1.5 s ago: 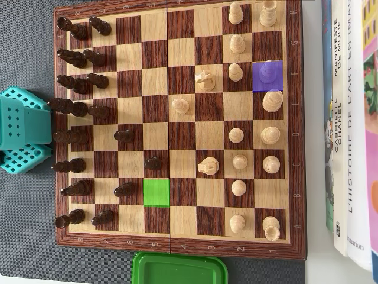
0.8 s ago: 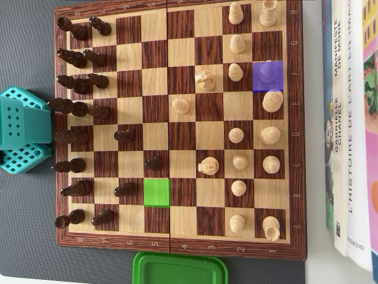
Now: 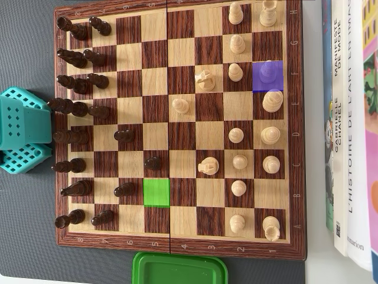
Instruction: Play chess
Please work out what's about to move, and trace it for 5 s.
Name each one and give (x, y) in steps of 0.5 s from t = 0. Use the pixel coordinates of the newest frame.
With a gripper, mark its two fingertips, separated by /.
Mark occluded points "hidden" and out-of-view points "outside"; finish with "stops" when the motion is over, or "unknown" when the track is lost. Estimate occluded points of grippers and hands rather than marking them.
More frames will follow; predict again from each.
gripper: outside outside outside outside outside outside (132, 17)/(136, 30) (158, 30)/(161, 44) (173, 52)/(174, 65) (210, 52)/(211, 64) (235, 49)/(236, 61)

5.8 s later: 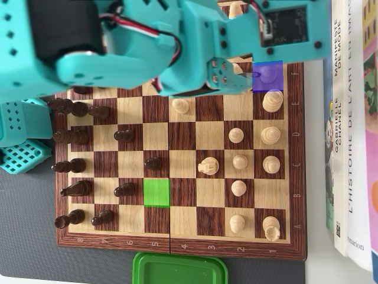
white bishop: (268, 72) (268, 72) (268, 72) (268, 72) (268, 71) (268, 71) (268, 70) (268, 64) (270, 55) (258, 62) (241, 79)
gripper: (257, 57)/(257, 68) (266, 55)/(267, 67) (273, 56)/(275, 76) (277, 54)/(279, 69) (276, 55)/(277, 68) (272, 60)/(273, 72) (272, 60)/(273, 70) (272, 60)/(272, 64) (277, 47)/(277, 53) (265, 40)/(265, 46) (229, 90)/(229, 96)

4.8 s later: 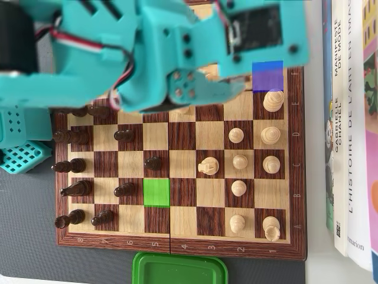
gripper: (243, 67)/(244, 73) (209, 131)/(209, 137) (175, 173)/(174, 178) (153, 188)/(152, 193) (149, 186)/(148, 190) (150, 183)/(150, 187) (152, 185)/(151, 190) (152, 188)/(152, 192) (153, 188)/(152, 192) (156, 186)/(155, 191) (157, 186)/(156, 191)

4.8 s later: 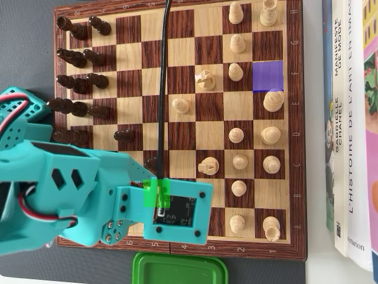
gripper: (157, 186)/(156, 191) (157, 186)/(156, 193) (156, 185)/(155, 192) (154, 184)/(153, 190) (152, 188)/(151, 194) (143, 186)/(142, 193) (143, 186)/(142, 195) (155, 188)/(153, 203) (111, 190)/(108, 210) (53, 169)/(48, 193) (130, 143)/(126, 171)

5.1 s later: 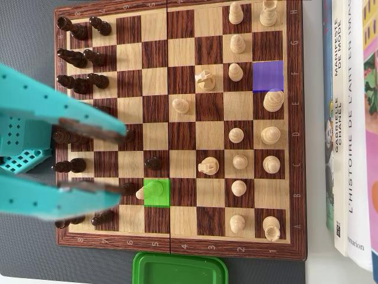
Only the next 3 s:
gripper: (135, 141)/(130, 173) outside outside outside outside outside outside

